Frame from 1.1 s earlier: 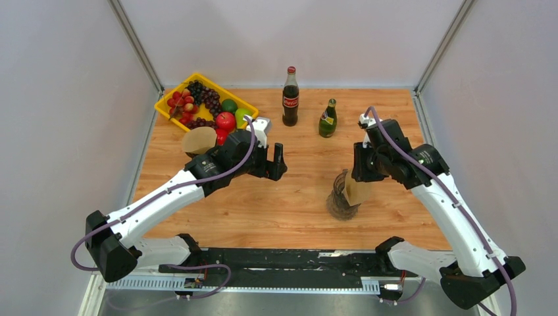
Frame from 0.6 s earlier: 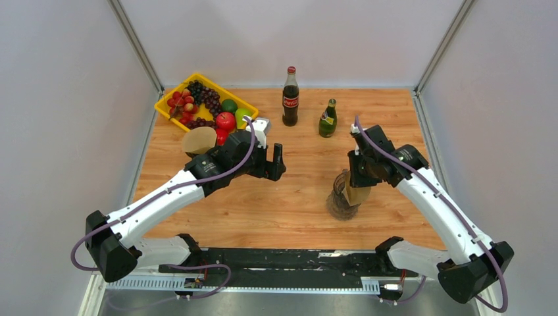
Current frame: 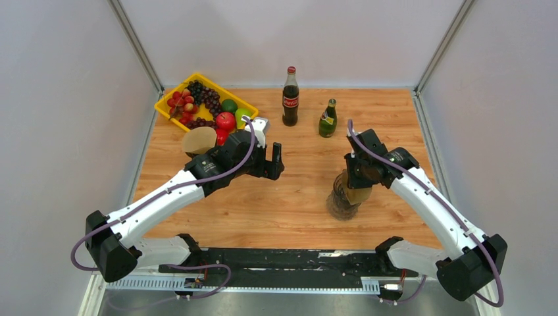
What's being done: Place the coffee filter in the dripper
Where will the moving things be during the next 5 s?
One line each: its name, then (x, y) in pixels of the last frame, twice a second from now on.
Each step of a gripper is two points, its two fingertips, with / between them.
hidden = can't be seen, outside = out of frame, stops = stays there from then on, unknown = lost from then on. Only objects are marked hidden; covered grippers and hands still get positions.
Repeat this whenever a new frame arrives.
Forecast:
robot's right gripper: (349, 185)/(353, 185) (347, 190)/(351, 190) (342, 191)/(352, 189) (340, 191)/(354, 189) (343, 193)/(351, 192) (341, 193)/(354, 191) (341, 192)/(354, 190) (340, 193)/(352, 191) (339, 185)/(352, 183) (344, 165)/(373, 162) (385, 138)/(414, 150)

